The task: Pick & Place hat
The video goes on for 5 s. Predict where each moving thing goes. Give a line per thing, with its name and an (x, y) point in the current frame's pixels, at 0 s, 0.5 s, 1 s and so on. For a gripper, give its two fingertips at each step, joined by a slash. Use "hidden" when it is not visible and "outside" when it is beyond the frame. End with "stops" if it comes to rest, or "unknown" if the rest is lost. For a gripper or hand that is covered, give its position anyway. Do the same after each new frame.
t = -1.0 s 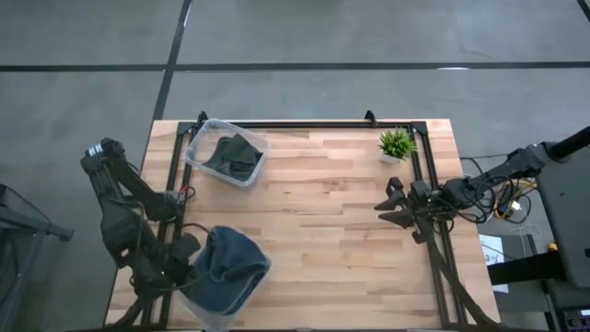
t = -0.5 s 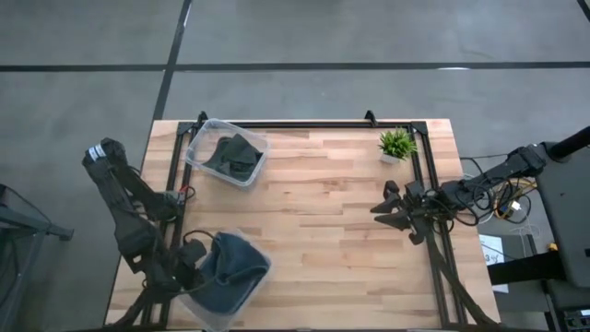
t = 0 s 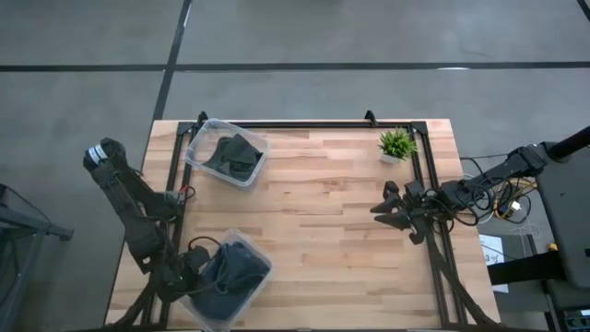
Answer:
robot's left gripper: (203, 294)/(203, 294) (203, 293)/(205, 294) (207, 289)/(209, 290) (210, 287)/(212, 289) (211, 285)/(217, 290) (216, 264)/(223, 269) (227, 257)/(234, 263) (233, 258)/(240, 265) (236, 234)/(238, 247) (215, 197)/(216, 207) (210, 192)/(207, 202)
robot's right gripper: (374, 218)/(371, 212) (374, 218)/(371, 212) (374, 218)/(371, 212) (374, 218)/(371, 212) (374, 218)/(370, 212) (374, 218)/(371, 212) (374, 218)/(371, 212) (375, 218)/(371, 212) (373, 219)/(370, 213) (399, 232)/(392, 225) (406, 228)/(399, 222)

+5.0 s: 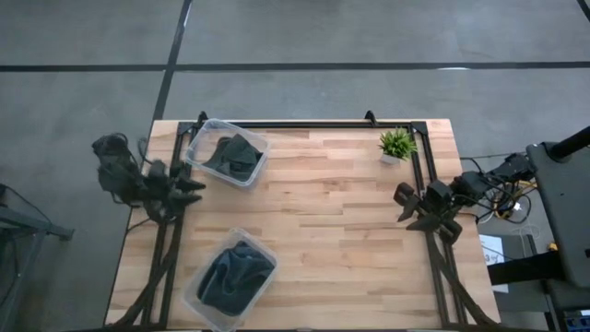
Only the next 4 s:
robot's left gripper: (210, 192)/(207, 202) (221, 205)/(218, 215) (228, 207)/(225, 218) (231, 212)/(228, 222) (228, 211)/(226, 221) (229, 204)/(228, 214) stops
robot's right gripper: (406, 228)/(399, 222) (409, 232)/(401, 225) (418, 243)/(409, 237) (409, 249)/(401, 242) (427, 244)/(418, 238) (392, 227)/(387, 219) stops

